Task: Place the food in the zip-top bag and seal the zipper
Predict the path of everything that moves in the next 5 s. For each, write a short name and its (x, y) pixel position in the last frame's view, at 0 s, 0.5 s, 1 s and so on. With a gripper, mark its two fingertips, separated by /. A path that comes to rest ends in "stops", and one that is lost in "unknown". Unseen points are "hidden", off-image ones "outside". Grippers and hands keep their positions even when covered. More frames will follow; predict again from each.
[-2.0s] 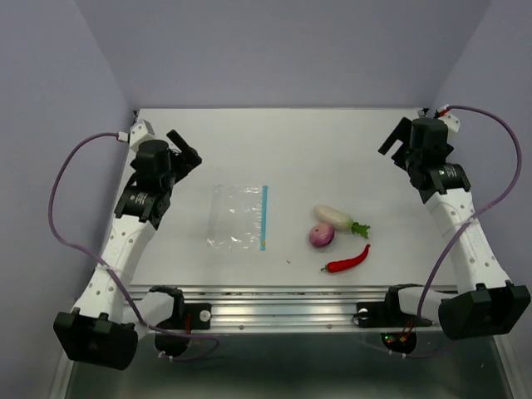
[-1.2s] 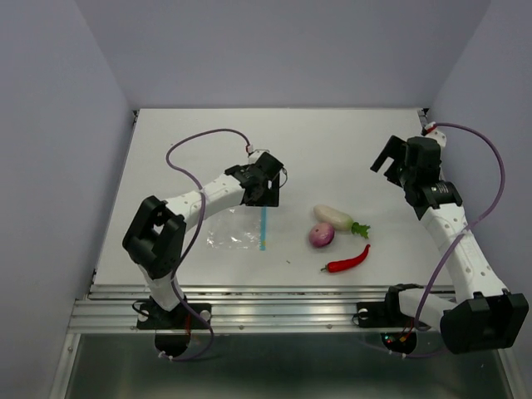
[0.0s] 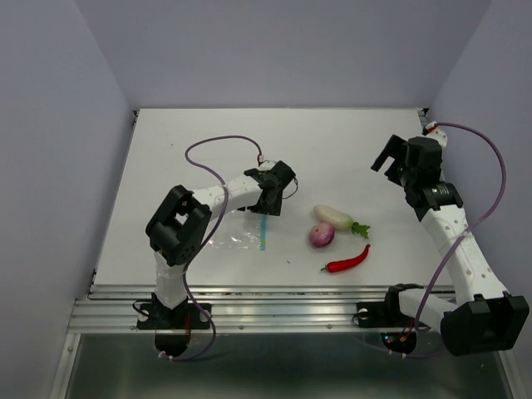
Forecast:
clear zip-top bag with blue zipper: (238, 218) (238, 218) (237, 217) (233, 216) (239, 211) (250, 205) (252, 205) (252, 205) (252, 207) (253, 210) (254, 213)
robot's left gripper: (246, 209)/(268, 213) (247, 211)/(267, 214) (252, 213)/(265, 215) (259, 214)/(259, 214) (259, 203)/(259, 203) (266, 189)/(266, 189) (266, 190)/(266, 190) (266, 190)/(266, 190) (266, 190)/(266, 190) (265, 191)/(265, 191) (254, 194)/(276, 194)
robot's right gripper: (379, 159)/(406, 172) (379, 159)/(406, 172) (379, 161)/(406, 174) (380, 161)/(407, 174) (363, 162)/(389, 171) (291, 186)/(312, 186) (274, 183)/(297, 186) (270, 183)/(293, 186) (268, 189)/(287, 192) (273, 185)/(273, 185) (277, 185)/(302, 188)

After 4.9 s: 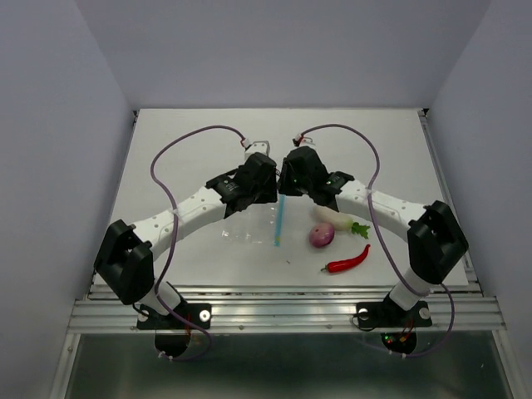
clear zip-top bag with blue zipper: (254, 213) (254, 213) (254, 213) (251, 212) (250, 211) (252, 209) (260, 209) (260, 209) (260, 208) (259, 207) (265, 202)
robot's left gripper: (258, 193)/(275, 193) (260, 206)/(286, 209) (263, 214)/(285, 218) (267, 216)/(280, 218) (276, 217)/(276, 217) (279, 200)/(279, 200) (278, 195)/(278, 195) (274, 204)/(292, 206) (273, 207)/(288, 208) (282, 207)/(282, 207) (284, 198)/(284, 198)
robot's right gripper: (276, 184)/(283, 185) (324, 166)/(349, 177) (328, 173)/(354, 182) (327, 174)/(354, 183) (327, 175)/(354, 183) (317, 182)/(344, 186) (296, 185)/(319, 189) (318, 183)/(343, 190) (322, 185)/(348, 193) (323, 185)/(350, 192) (315, 189)/(340, 193)

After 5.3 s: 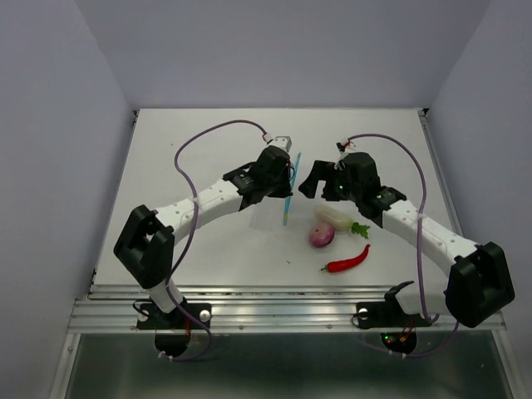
clear zip-top bag with blue zipper: (272, 198) (273, 201) (280, 201) (283, 197) (282, 191) (263, 189) (259, 189) (261, 192) (262, 194) (262, 197) (265, 199)
purple onion: (322, 235) (322, 235) (322, 235) (322, 235) (322, 235) (322, 235) (322, 235) (322, 235) (320, 235) (313, 210) (297, 180)
robot's left gripper: (290, 189)/(290, 189) (292, 194)/(292, 194) (295, 194)/(295, 194) (261, 184)/(261, 184) (255, 171)/(255, 171) (257, 175)/(257, 175) (258, 177)/(258, 177) (261, 182)/(261, 182) (263, 184)/(263, 184) (264, 187)/(264, 187) (269, 189)/(269, 189)
robot's right gripper: (299, 187)/(322, 189) (291, 188)/(313, 189) (293, 188)/(297, 188) (310, 188)/(310, 188) (314, 175)/(314, 175) (291, 179)/(315, 175) (312, 204)/(337, 205) (314, 232)/(339, 235) (312, 231)/(329, 236) (309, 226)/(325, 230) (291, 176)/(306, 178)

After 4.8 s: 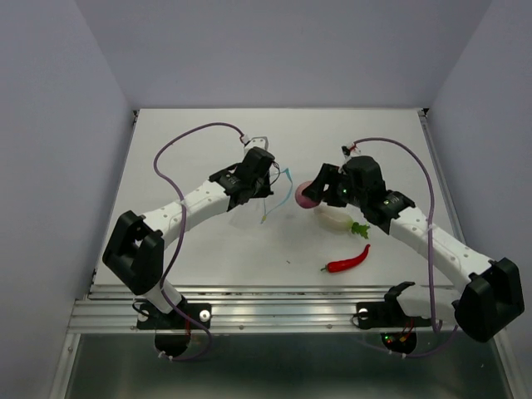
clear zip-top bag with blue zipper: (263, 199) (266, 199) (269, 200) (273, 203) stops
purple onion: (308, 195) (290, 183) (282, 189) (277, 186) (268, 205) stops
white radish with green leaves: (339, 220) (339, 220) (339, 220) (339, 220) (339, 220) (339, 220) (339, 220) (339, 220) (338, 222) (335, 214) (307, 168)
robot's right gripper: (302, 193)/(317, 195) (279, 184)/(295, 185) (274, 186)/(290, 187) (274, 171)/(291, 174) (269, 174)/(292, 176) (307, 192)/(334, 182) (320, 215)/(341, 197) (324, 222)/(343, 206) (322, 225)/(337, 214) (320, 214)/(334, 207) (298, 160)/(313, 163)

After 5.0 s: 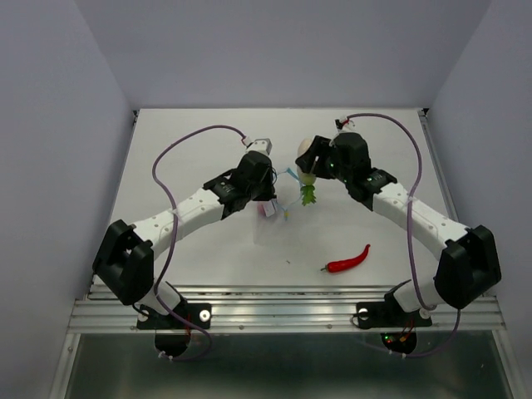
purple onion: (268, 206) (266, 204) (263, 201) stops
white radish with green leaves: (307, 168) (288, 169) (286, 188) (283, 198) (278, 206) (274, 206) (277, 205) stops
red chili pepper: (348, 262) (348, 262) (348, 262) (348, 262) (348, 262) (348, 262) (348, 262) (348, 262) (348, 262) (345, 256) (330, 225)
robot's right gripper: (298, 160)/(313, 163) (283, 158)/(297, 166) (280, 178)/(295, 186) (276, 191)/(291, 197) (268, 203)/(284, 208) (265, 201)/(289, 205) (299, 207)/(326, 214) (341, 254)/(368, 269) (340, 248)/(362, 262) (349, 259)/(357, 264) (331, 216)/(336, 218)

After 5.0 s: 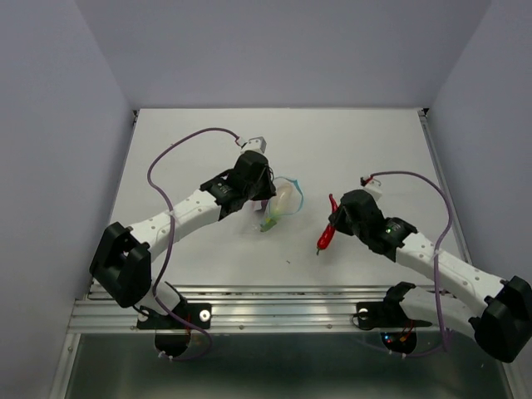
clear zip-top bag with blue zipper: (272, 205) (272, 206) (272, 206) (269, 209) (265, 214) (266, 217) (263, 222) (259, 221) (265, 213) (271, 213) (274, 213)
purple onion: (260, 202) (260, 202) (261, 202) (258, 209) (250, 217) (255, 222) (251, 226) (245, 219) (254, 211) (258, 210) (258, 210)
white radish with green leaves: (278, 205) (278, 206) (278, 206) (272, 212) (269, 217) (270, 220) (267, 225) (264, 224) (268, 214) (275, 214) (276, 214)
red chili pepper: (330, 225) (302, 180) (286, 192) (281, 206) (279, 217) (283, 220) (279, 225) (274, 228) (277, 224) (283, 222) (284, 221)
robot's right gripper: (331, 216)/(336, 218) (304, 170)/(309, 172) (289, 182)/(293, 184) (282, 198)/(287, 200) (280, 209)/(285, 210) (283, 214)/(288, 215) (276, 219)/(281, 219) (269, 218)/(275, 218) (266, 216)/(290, 216) (282, 196)/(306, 199) (296, 202)/(312, 205)

